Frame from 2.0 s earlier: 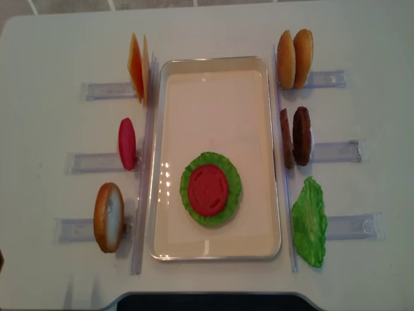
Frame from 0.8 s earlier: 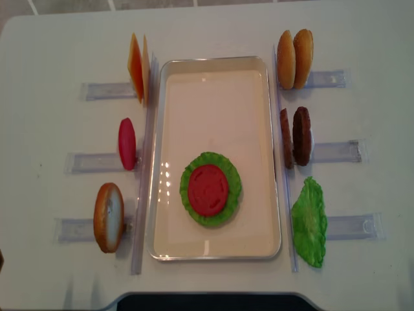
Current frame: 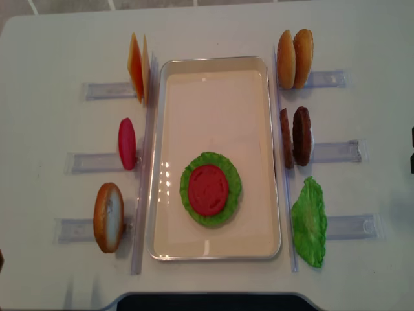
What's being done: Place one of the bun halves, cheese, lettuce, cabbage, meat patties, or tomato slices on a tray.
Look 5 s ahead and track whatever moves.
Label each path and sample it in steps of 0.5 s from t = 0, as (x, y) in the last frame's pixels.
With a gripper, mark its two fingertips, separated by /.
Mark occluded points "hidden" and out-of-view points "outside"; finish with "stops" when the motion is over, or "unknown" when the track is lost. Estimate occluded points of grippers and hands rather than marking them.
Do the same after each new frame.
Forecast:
brown meat patty: (287, 138) (287, 138) (287, 138) (287, 138) (287, 138) (287, 138) (287, 138) (287, 138) (286, 139) (286, 136) (285, 126)
black robot gripper: outside outside (337, 127)/(379, 131) (306, 131)/(350, 132) (276, 134)/(320, 133) (257, 138)/(300, 135) (258, 143)/(299, 139) (260, 146)/(297, 141) (275, 140)/(289, 138) (279, 136)/(288, 135) (280, 124)/(288, 124)

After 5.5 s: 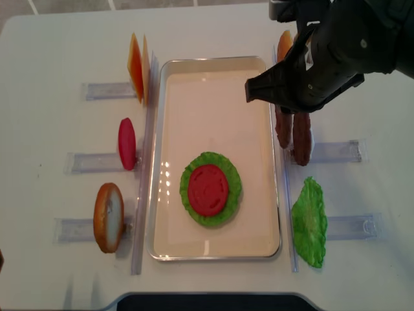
brown meat patty: (283, 115) (245, 146) (203, 162) (180, 179) (188, 172) (193, 178) (201, 182) (204, 184) (208, 186) (211, 187) (212, 187)
black robot gripper: (281, 112)/(289, 113) (245, 141)/(251, 144) (208, 155)/(212, 161) (186, 168)/(190, 175) (193, 161)/(197, 168) (199, 165)/(202, 172) (207, 168)/(210, 175) (210, 171)/(213, 178) (209, 170)/(224, 180) (222, 148)/(249, 164) (286, 127)/(313, 144)

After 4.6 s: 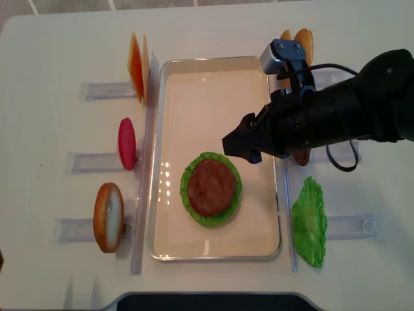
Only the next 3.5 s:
black robot gripper: (224, 144)/(252, 161) (296, 127)/(323, 142) (382, 155)/(402, 162) (407, 194)/(413, 202) outside outside outside outside

